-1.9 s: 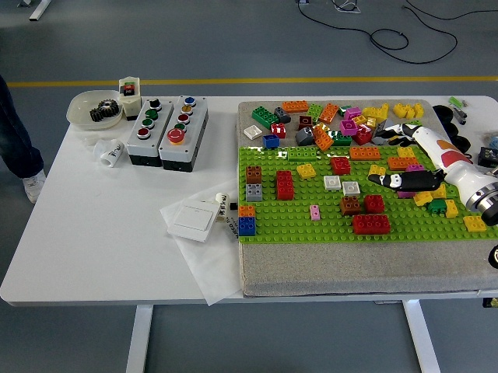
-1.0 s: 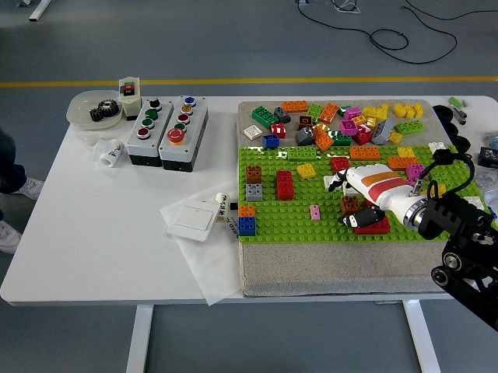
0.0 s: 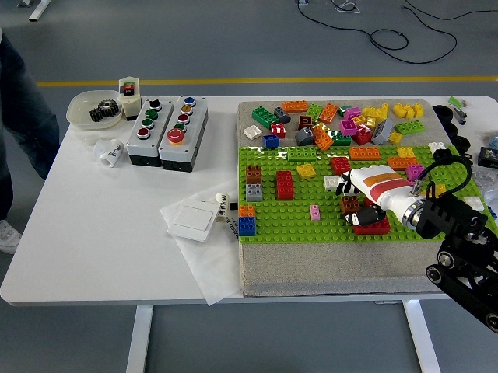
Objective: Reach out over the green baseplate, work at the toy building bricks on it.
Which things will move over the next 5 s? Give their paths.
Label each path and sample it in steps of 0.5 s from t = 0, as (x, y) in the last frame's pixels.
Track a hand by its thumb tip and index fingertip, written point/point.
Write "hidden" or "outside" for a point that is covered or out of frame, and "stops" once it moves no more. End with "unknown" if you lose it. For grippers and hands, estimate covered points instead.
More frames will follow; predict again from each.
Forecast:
brown square brick: (350, 205) (351, 205) (352, 203) (353, 203) (353, 203) (353, 203) (350, 201) (350, 191) (345, 204) (356, 220) (367, 222)
white robot hand: (342, 216)/(337, 194) (343, 216)/(340, 197) (345, 213)/(342, 195) (347, 212)/(342, 195) (344, 210)/(342, 196) (341, 210)/(341, 198) (338, 205)/(339, 197) (338, 194)/(340, 186) (335, 211)/(334, 200) (348, 228)/(345, 218) (358, 230)/(355, 219)
human hand on the left: outside outside (42, 91)/(37, 100) (96, 89)/(89, 98) (139, 68)/(133, 77) (191, 23)/(186, 32) (221, 25)/(219, 35) (219, 32)/(215, 42) stops

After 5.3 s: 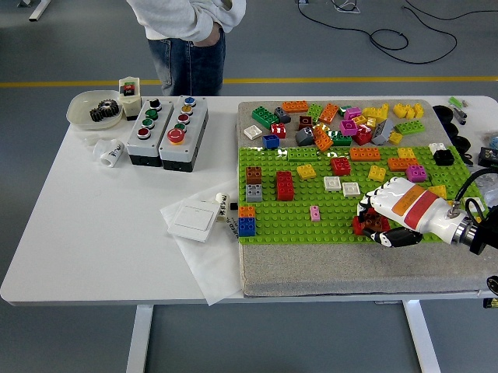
brown square brick: (373, 223) (371, 222) (365, 218) (362, 218) (365, 222) (367, 222) stops
white robot hand: (363, 231)/(360, 220) (362, 229)/(359, 218) (356, 222)/(353, 213) (353, 225)/(350, 216) (356, 228)/(352, 218) (358, 228)/(354, 218) (359, 228)/(355, 218) (361, 229)/(357, 219) (363, 230)/(358, 221) (365, 232)/(354, 216) (367, 232)/(352, 202)
human hand on the left: (219, 35)/(214, 44) (219, 36)/(214, 45) (222, 37)/(217, 46) (223, 37)/(219, 46) (223, 37)/(218, 46) (222, 36)/(218, 45) (223, 56)/(221, 69) (241, 153)/(228, 172) (248, 159)/(229, 179) (246, 166)/(237, 187) (246, 166)/(238, 188)
human hand on the right: outside outside outside outside outside outside outside (359, 69)/(375, 85) (394, 147)/(443, 161) (394, 148)/(443, 169) (394, 149)/(440, 171)

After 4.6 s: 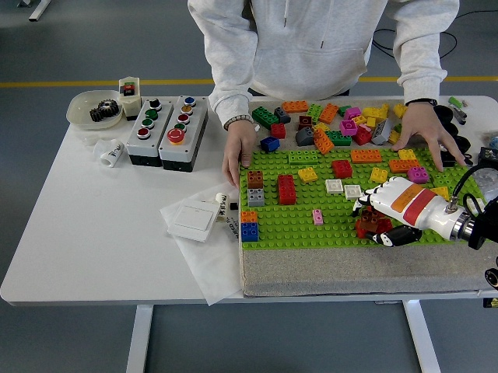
white robot hand: (366, 235)/(352, 215) (367, 231)/(352, 199) (366, 213)/(360, 173) (358, 200)/(362, 172) (346, 212)/(349, 202) (347, 228)/(349, 214) (348, 239)/(350, 222) (350, 243)/(352, 226) (351, 247)/(354, 228) stops

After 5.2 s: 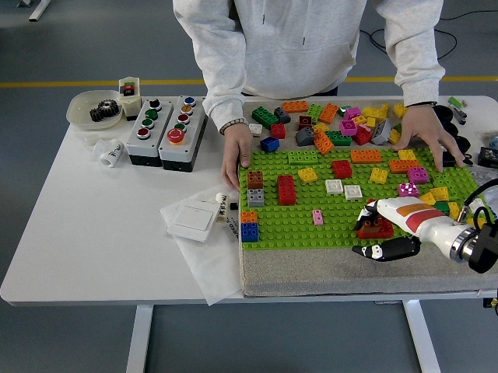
white robot hand: (352, 249)/(356, 229) (353, 249)/(356, 229) (354, 245)/(358, 225) (366, 209)/(372, 188) (408, 192)/(414, 167) (423, 193)/(430, 167) (407, 196)/(411, 170) (400, 203)/(402, 178) (400, 204)/(402, 181) (398, 204)/(400, 183) (399, 203)/(401, 186)
human hand on the left: (245, 166)/(238, 190) (240, 150)/(238, 172) (220, 93)/(239, 108) (240, 96)/(241, 102) (248, 88)/(250, 94) (248, 84)/(250, 89) (257, 78)/(258, 85) (245, 73)/(247, 80) (237, 68)/(238, 75) (230, 61)/(233, 67) (224, 55)/(228, 61)
human hand on the right: (394, 149)/(440, 171) (394, 149)/(440, 171) (394, 149)/(440, 171) (394, 149)/(440, 168) (399, 144)/(440, 153) (400, 139)/(427, 152) (379, 152)/(400, 174) (372, 134)/(392, 156) (399, 134)/(423, 155) (394, 135)/(418, 157) (394, 135)/(418, 158)

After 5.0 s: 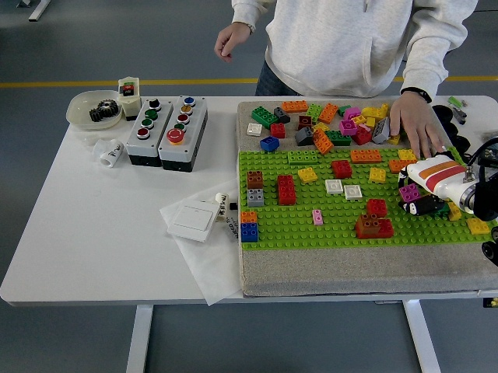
magenta square brick: (409, 193) (412, 193) (413, 195) (410, 194) (410, 194) (411, 194) (416, 195) stops
white robot hand: (399, 203)/(401, 186) (400, 199)/(403, 187) (401, 199)/(405, 189) (403, 204)/(399, 176) (406, 207)/(400, 173) (407, 203)/(405, 182) (412, 203)/(411, 186) (416, 205)/(420, 184) (411, 204)/(422, 175) (406, 204)/(418, 176) (409, 205)/(423, 179)
human hand on the left: (224, 55)/(228, 61) (228, 58)/(232, 64) (232, 59)/(235, 64) (226, 75)/(224, 79) (215, 91)/(207, 94) (212, 94)/(204, 95) (214, 93)/(206, 96) (214, 93)/(208, 96) (211, 89)/(207, 93) (195, 71)/(201, 78) (188, 31)/(195, 39)
human hand on the right: (394, 135)/(418, 158) (394, 135)/(418, 158) (395, 137)/(419, 159) (395, 138)/(418, 158) (396, 139)/(418, 158) (397, 138)/(418, 158) (398, 138)/(418, 159) (397, 137)/(419, 159) (410, 144)/(431, 166) (476, 183)/(490, 198) (451, 238)/(476, 246)

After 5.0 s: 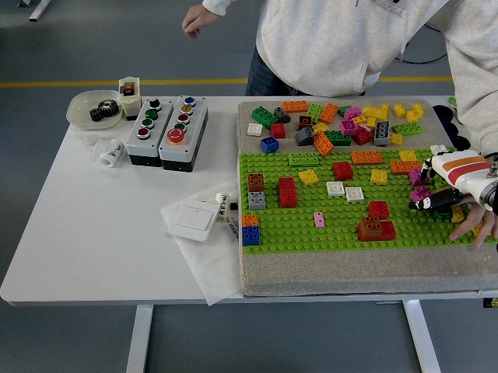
magenta square brick: (420, 196) (411, 194) (411, 194) (411, 194) (411, 193) (411, 193) (411, 192) (413, 192) (412, 193) (413, 191) (416, 180)
white robot hand: (409, 205)/(423, 179) (410, 208)/(424, 183) (406, 207)/(418, 183) (402, 205)/(416, 184) (399, 201)/(416, 184) (400, 198)/(415, 184) (400, 196)/(414, 184) (402, 197)/(416, 184) (402, 198)/(415, 184) (404, 197)/(415, 183) (405, 186)/(419, 171)
human hand on the left: (188, 31)/(195, 39) (184, 36)/(193, 44) (187, 37)/(196, 44) (194, 42)/(203, 51) (204, 51)/(212, 59) (210, 53)/(217, 61) (211, 53)/(218, 61) (213, 54)/(221, 64) (216, 56)/(225, 66) (226, 63)/(232, 72) (260, 85)/(257, 88)
human hand on the right: (451, 238)/(476, 246) (455, 210)/(461, 208) outside outside (451, 140)/(459, 151) (431, 141)/(448, 153) (432, 141)/(452, 155) stops

